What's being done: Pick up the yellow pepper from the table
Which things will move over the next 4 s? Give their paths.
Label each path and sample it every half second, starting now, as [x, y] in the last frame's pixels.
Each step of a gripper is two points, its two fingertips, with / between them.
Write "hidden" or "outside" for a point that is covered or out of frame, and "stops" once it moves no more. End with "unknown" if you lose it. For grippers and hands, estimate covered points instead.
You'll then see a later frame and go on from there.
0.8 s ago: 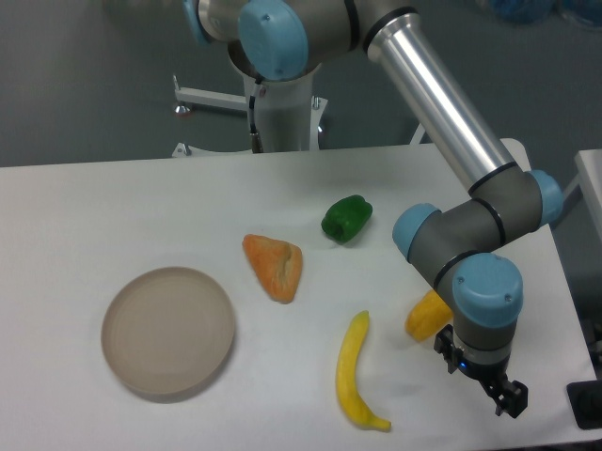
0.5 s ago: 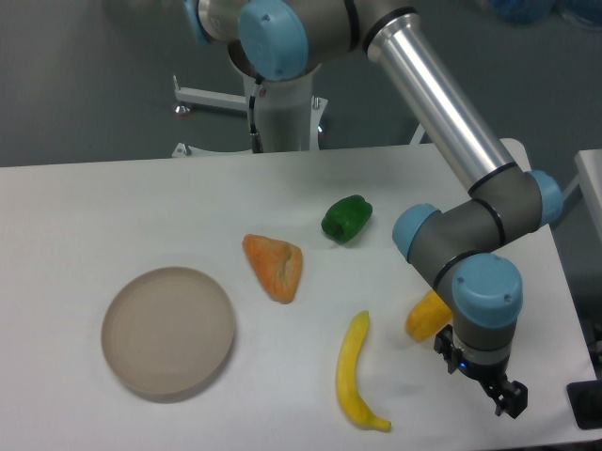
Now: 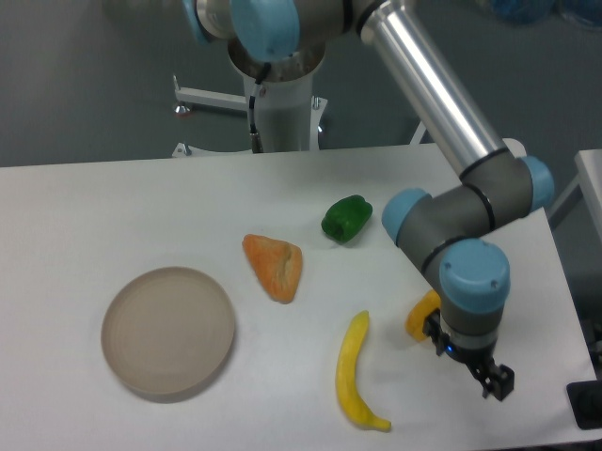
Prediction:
yellow pepper: [429, 315] [429, 315] [429, 315] [429, 315] [429, 315] [429, 315] [432, 315] [445, 333] [462, 367]
gripper: [487, 392]/[444, 354] [466, 326]/[426, 289] [455, 318]/[416, 281] [451, 322]/[413, 286] [449, 325]/[412, 289] [446, 319]/[420, 295] [446, 316]/[427, 298] [459, 326]/[439, 308] [482, 375]/[460, 357]

